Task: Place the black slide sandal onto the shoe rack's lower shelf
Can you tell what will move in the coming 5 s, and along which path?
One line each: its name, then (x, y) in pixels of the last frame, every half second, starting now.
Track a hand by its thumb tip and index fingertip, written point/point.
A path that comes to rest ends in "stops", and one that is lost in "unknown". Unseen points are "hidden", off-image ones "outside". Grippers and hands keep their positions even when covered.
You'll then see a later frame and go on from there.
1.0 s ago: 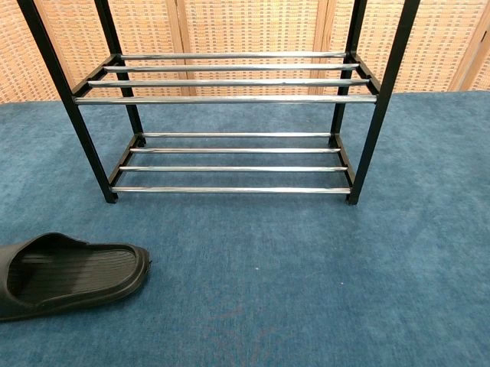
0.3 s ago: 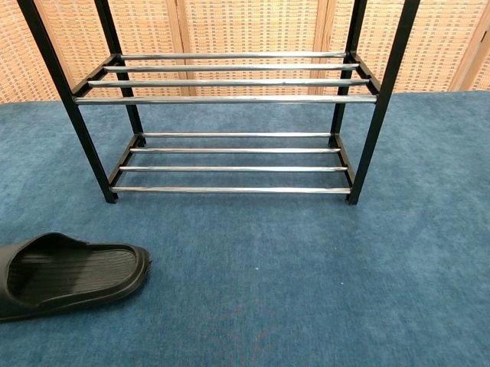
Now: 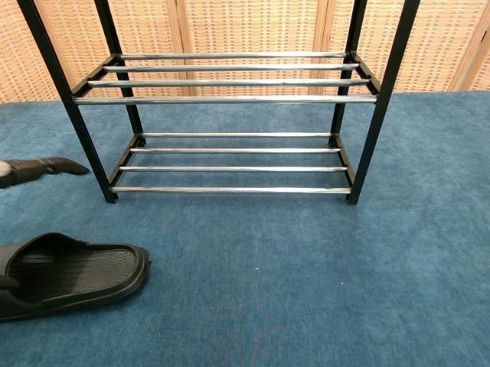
black slide sandal: (58, 278) (58, 278) (58, 278) (56, 279) (55, 263) (65, 267) (84, 267) (116, 246) (149, 220) (166, 194) (166, 165)
five-fingered robot hand: (19, 284)/(89, 171) (73, 312)/(136, 218) (91, 311)/(148, 222) (89, 308)/(132, 241) (84, 300)/(137, 234) (70, 329)/(160, 257) (46, 342)/(158, 300) (68, 313)/(162, 317) (112, 276)/(189, 288) (133, 245)/(207, 251) (139, 214)/(208, 215)

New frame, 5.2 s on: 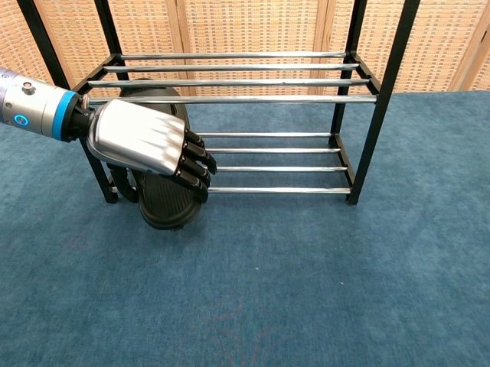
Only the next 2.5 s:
black slide sandal: (162, 153) (164, 165) (167, 174) stops
five-fingered robot hand: (137, 201)/(204, 202) (135, 198)/(201, 201) (133, 194)/(207, 194) (120, 196)/(208, 195) (55, 219)/(136, 194) outside

